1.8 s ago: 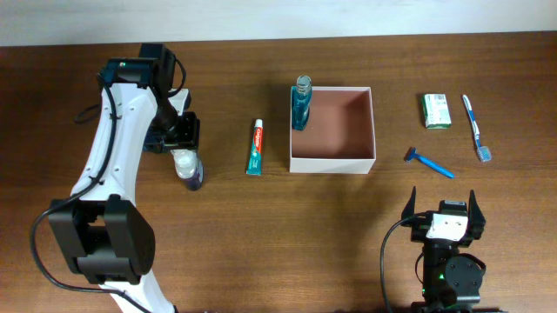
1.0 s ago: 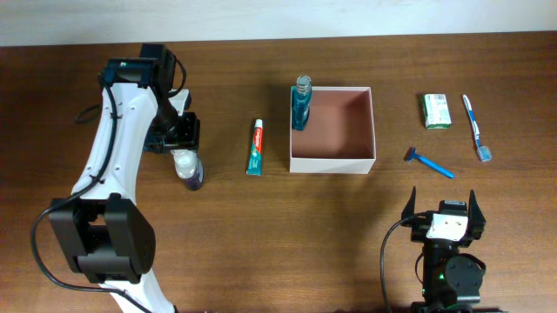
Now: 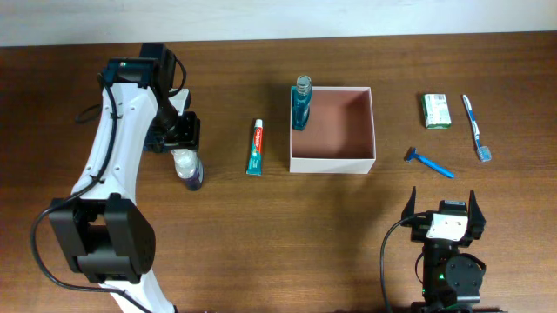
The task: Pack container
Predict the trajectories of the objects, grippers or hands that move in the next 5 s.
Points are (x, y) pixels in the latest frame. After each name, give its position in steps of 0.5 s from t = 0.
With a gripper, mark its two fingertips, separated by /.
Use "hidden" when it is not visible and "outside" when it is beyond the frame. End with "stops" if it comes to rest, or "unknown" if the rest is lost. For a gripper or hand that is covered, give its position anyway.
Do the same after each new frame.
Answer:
clear pump bottle with purple liquid: (187, 165) (187, 165) (187, 165) (187, 165) (187, 165) (188, 164) (192, 107) (267, 93) (306, 92) (323, 100) (328, 99)
robot's left gripper: (170, 152)/(197, 150) (169, 151)/(198, 150) (170, 152)/(198, 150) (174, 152)/(193, 152) (177, 154)/(190, 154) (178, 154)/(191, 154) (178, 99)/(192, 98) (269, 39)/(279, 42) (316, 38)/(325, 42) (335, 55)/(343, 59) (340, 57)/(347, 60)

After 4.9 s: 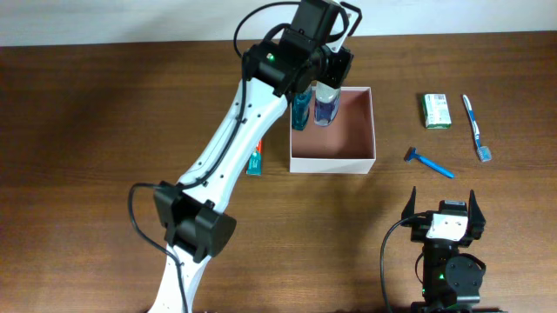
robot's left gripper: (339, 56)/(346, 59) (343, 57)/(350, 60) (340, 60)/(347, 63) (337, 66)/(344, 69) (333, 65)/(340, 69) (333, 68)/(340, 71) (332, 74)/(339, 77) (330, 69)/(344, 75) (331, 61)/(352, 71) outside/(358, 21) (190, 21)/(239, 30)

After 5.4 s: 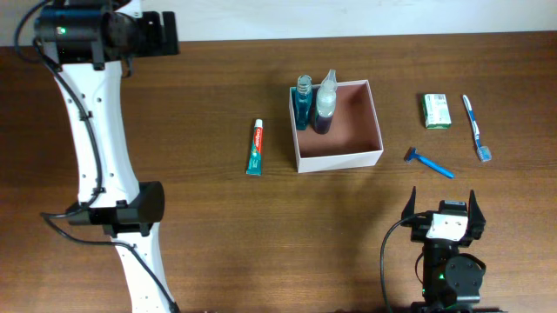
robot's left gripper: (125, 38)/(175, 36) (123, 66)/(168, 60) (129, 72)/(173, 66) stops
robot's right gripper: (416, 190)/(466, 193) (414, 190)/(464, 192) (415, 180)/(469, 181) (435, 149)/(495, 142) (418, 98)/(470, 84) (456, 83)/(501, 89) (438, 88)/(480, 88) (424, 102)/(462, 100) (418, 112)/(454, 110) (414, 115)/(449, 113) (416, 120)/(451, 117)

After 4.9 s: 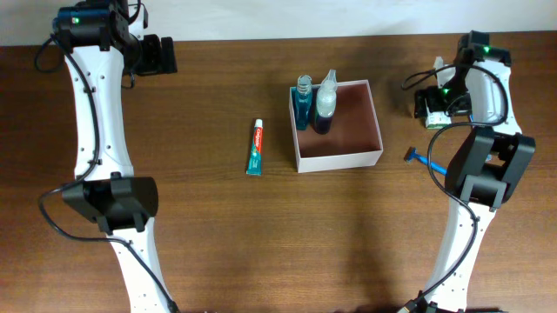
green and white soap pack: (436, 111) (436, 111) (436, 111) (433, 99) (420, 88) (374, 90) (343, 116) stops
robot's right gripper: (416, 117)/(451, 115) (417, 119)/(450, 116) (422, 116)/(444, 114) (424, 118)/(439, 117) (411, 82)/(427, 80) (353, 88)/(374, 84) (342, 91)/(364, 87) (412, 70)/(455, 75) (422, 61)/(460, 75) (461, 113)/(502, 137) (467, 132)/(506, 158)

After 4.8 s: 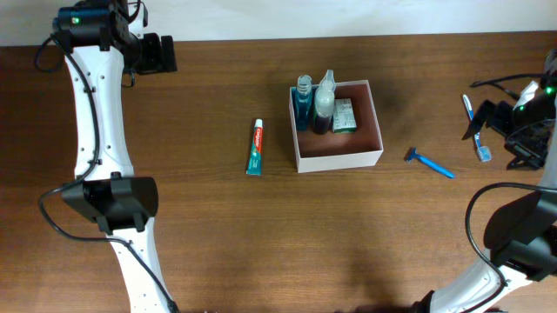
robot's left gripper: (130, 69)/(173, 63) (137, 91)/(179, 84) (207, 110)/(248, 113) (223, 141)/(263, 140) (226, 149)/(264, 148) (234, 147)/(272, 149) (237, 155)/(274, 158) (242, 151)/(277, 153) (244, 154)/(270, 155) (249, 154)/(260, 154) (250, 155)/(257, 155)
robot's right gripper: (465, 139)/(504, 165) (467, 130)/(506, 156) (491, 131)/(534, 155) outside outside stops

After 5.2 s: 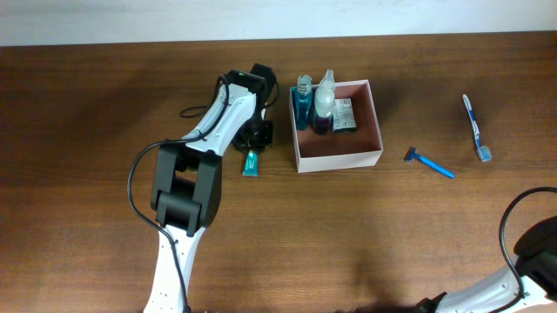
toothpaste tube: (253, 149) (253, 87) (282, 42) hidden hidden hidden (334, 146) stops
robot's left gripper: (250, 154)/(258, 154) (250, 89)/(259, 89) (280, 42)/(291, 41) (380, 59)/(392, 61) (380, 68)/(391, 68) (374, 87)/(384, 87) (366, 98)/(388, 98) (333, 34)/(385, 41) (132, 34)/(190, 19) (93, 81)/(142, 61) (122, 96)/(165, 81)
robot's right gripper: outside outside outside outside outside outside outside outside outside (553, 140)/outside (527, 145)/(538, 191)

